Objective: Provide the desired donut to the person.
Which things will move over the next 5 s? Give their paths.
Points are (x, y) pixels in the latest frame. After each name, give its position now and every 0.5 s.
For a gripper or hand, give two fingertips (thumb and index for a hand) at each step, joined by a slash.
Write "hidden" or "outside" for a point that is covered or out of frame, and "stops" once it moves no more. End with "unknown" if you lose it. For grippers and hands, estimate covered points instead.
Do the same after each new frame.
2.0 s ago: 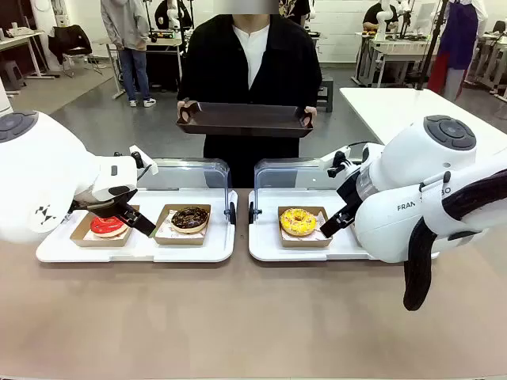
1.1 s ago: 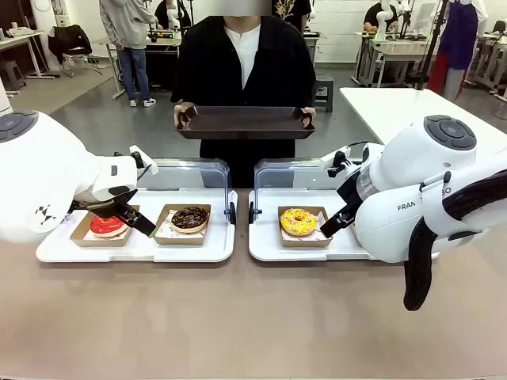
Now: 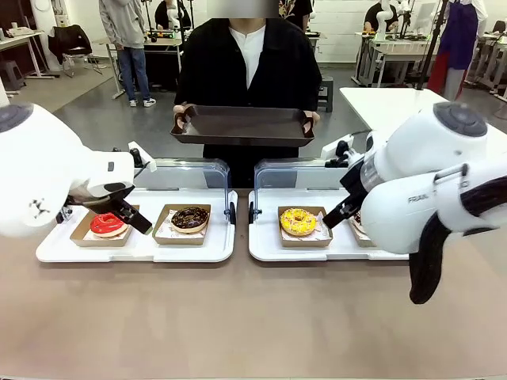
hand on the left: (189, 108)/(182, 127) (185, 109)/(184, 126) (186, 108)/(184, 125) (186, 108)/(184, 125) (187, 108)/(185, 125) (186, 108)/(184, 124) (185, 107)/(182, 123) (185, 106)/(182, 121) (187, 107)/(184, 123) (168, 89)/(162, 111) (121, 116)/(108, 140)
hand on the right: (306, 112)/(307, 131) (307, 113)/(308, 131) (307, 112)/(308, 130) (307, 113)/(308, 131) (307, 113)/(308, 131) (307, 113)/(308, 131) (306, 111)/(307, 129) (307, 108)/(307, 127) (298, 112)/(307, 126) (307, 105)/(315, 121) (310, 101)/(319, 118)
robot's left gripper: (149, 232)/(124, 214) (113, 200)/(94, 173) (86, 171)/(68, 142) (87, 168)/(71, 142) (55, 103)/(70, 91) (18, 84)/(49, 80) (4, 85)/(33, 81) outside/(13, 85) stops
robot's right gripper: (354, 208)/(327, 226) (391, 169)/(361, 193) (419, 163)/(387, 192) (418, 148)/(388, 171) (426, 100)/(427, 101) (453, 96)/(475, 92) (471, 112)/(491, 109) (476, 115)/(495, 113) stops

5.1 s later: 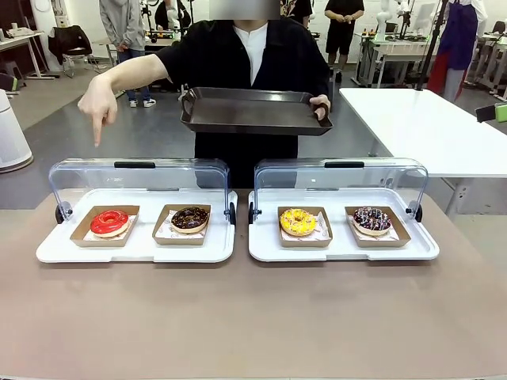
robot's left gripper: outside/(14, 86) outside/(14, 86) outside/(14, 86) outside/(14, 86) outside/(14, 86) outside/(17, 87) (18, 110)/(42, 98) (19, 146)/(46, 126) (57, 185)/(75, 157) (76, 231)/(91, 204) (88, 240)/(99, 214)

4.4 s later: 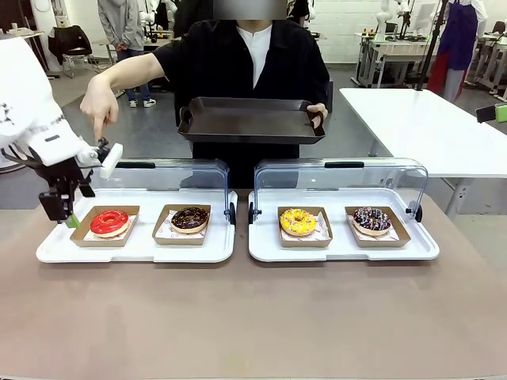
robot's left gripper: (74, 224)/(89, 196) (85, 240)/(97, 214) (86, 240)/(98, 214) (87, 241)/(99, 215) (94, 242)/(108, 216) (106, 247)/(120, 221) (110, 253)/(124, 228) (111, 254)/(125, 228) (112, 254)/(125, 229) (115, 249)/(123, 234) (117, 248)/(122, 238)

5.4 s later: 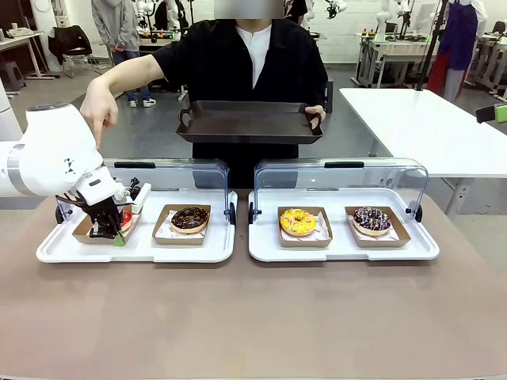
red glazed donut in cardboard box: (107, 224) (106, 221) (73, 209) (48, 186) (45, 152) (54, 142) (58, 138) (64, 132) (97, 116) (133, 111) (148, 113)
hand on the left: (114, 123)/(98, 149) (114, 123)/(97, 149) (114, 121)/(99, 145) (149, 111)/(141, 126) (180, 114)/(179, 131) (174, 127)/(168, 142) (170, 134)/(162, 147) (168, 136)/(160, 149) (166, 137)/(158, 151) (164, 136)/(156, 150) (162, 134)/(155, 148)
hand on the right: (306, 109)/(314, 127) (305, 110)/(312, 127) (304, 109)/(311, 127) (305, 111)/(313, 128) (304, 114)/(312, 133) (308, 124)/(317, 146) (311, 133)/(319, 155) (311, 133)/(319, 160) (308, 134)/(317, 161) (308, 135)/(315, 156) (308, 133)/(313, 153)
robot's left gripper: (119, 243)/(119, 242) (118, 240)/(118, 239) (89, 225)/(89, 225) (64, 208)/(64, 207) (63, 162)/(64, 161) (75, 144)/(75, 144) (76, 145)/(77, 144) (79, 143)/(80, 143) (113, 117)/(114, 117) (154, 120)/(154, 120) (169, 122)/(169, 121)

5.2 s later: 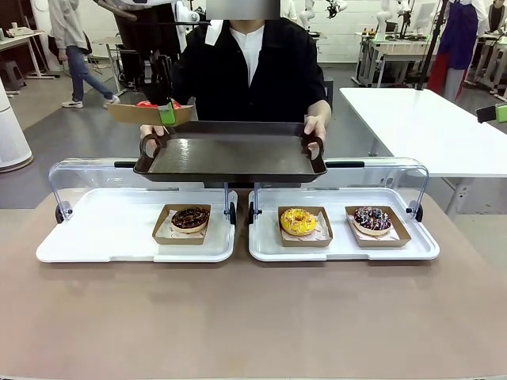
red glazed donut in cardboard box: (151, 113) (151, 115) (158, 123) (166, 131) (174, 139) (175, 142) (176, 145) stops
robot's left gripper: (170, 121)/(170, 121) (170, 123)/(170, 122) (170, 123)/(171, 123) (184, 134)/(184, 134) (194, 146)/(194, 146) (194, 153)/(196, 141) (194, 153)/(196, 139) (192, 152)/(195, 137) (168, 139)/(177, 125) (94, 127)/(113, 112) (75, 143)/(92, 123)

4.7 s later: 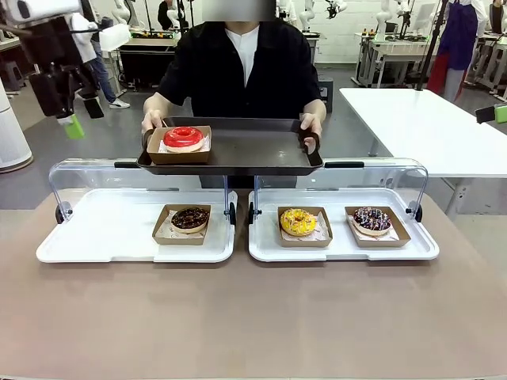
red glazed donut in cardboard box: (179, 145) (177, 146) (177, 146) (188, 136) (196, 127) (196, 123) (197, 120) (196, 119) (194, 117) (187, 118) (184, 116)
hand on the left: (159, 127)/(151, 141) (155, 127)/(147, 141) (155, 127)/(147, 141) (171, 120)/(162, 133) (183, 113)/(173, 126) (182, 111)/(173, 123) (182, 110)/(173, 121) (182, 108)/(173, 120) (180, 107)/(171, 119) (175, 107)/(166, 119) (172, 107)/(163, 118)
hand on the right: (303, 127)/(309, 147) (300, 127)/(307, 146) (299, 127)/(307, 146) (302, 119)/(308, 139) (303, 113)/(309, 132) (299, 112)/(304, 128) (306, 105)/(311, 117) (367, 113)/(377, 110) (372, 131)/(383, 157) (370, 127)/(381, 150) (367, 125)/(377, 146)
robot's left gripper: (80, 136)/(100, 119) (77, 145)/(94, 125) (77, 142)/(95, 123) (33, 121)/(58, 105) (7, 124)/(29, 112) outside/(15, 123) stops

